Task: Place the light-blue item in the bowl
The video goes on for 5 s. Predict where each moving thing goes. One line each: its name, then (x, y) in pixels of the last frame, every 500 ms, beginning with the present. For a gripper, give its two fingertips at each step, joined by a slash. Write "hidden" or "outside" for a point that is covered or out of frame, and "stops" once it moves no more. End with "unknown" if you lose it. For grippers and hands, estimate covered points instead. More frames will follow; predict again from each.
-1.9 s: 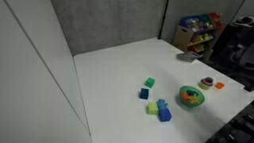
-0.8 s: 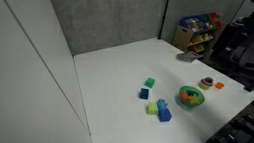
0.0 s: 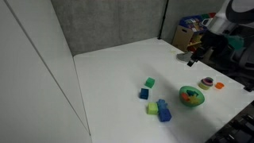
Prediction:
gripper: (196, 62)/(190, 66) (182, 72)/(176, 77) (182, 76)/(176, 81) (179, 87)/(172, 92) (176, 94)/(167, 98) (174, 97)/(164, 100) (171, 95)/(160, 97) (169, 97)/(157, 99) stops

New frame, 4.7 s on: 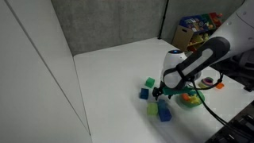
light-blue toy figure: (162, 105) (162, 105) (162, 105) (162, 105) (164, 104) (165, 105) (165, 104) (165, 104) (165, 105) (165, 104) (165, 99)
gripper: (169, 98)/(157, 99) (169, 100)/(157, 101) (167, 101)/(158, 102) (164, 100)/(161, 100) (163, 99)/(163, 99) (162, 99)/(161, 99) (165, 97)/(157, 99) (167, 97)/(156, 100) (166, 99)/(157, 102) (164, 100)/(159, 102) (163, 95)/(158, 97)

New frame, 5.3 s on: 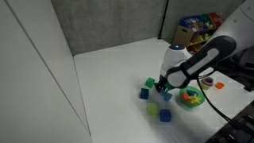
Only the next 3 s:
light-blue toy figure: (166, 95) (173, 93) (181, 91) (188, 89) stops
gripper: (164, 90)/(159, 92) (174, 79)/(169, 81) (182, 81)/(178, 82) (185, 85)/(180, 87) (189, 81)/(180, 85) (195, 73)/(185, 76) (214, 64)/(204, 66)

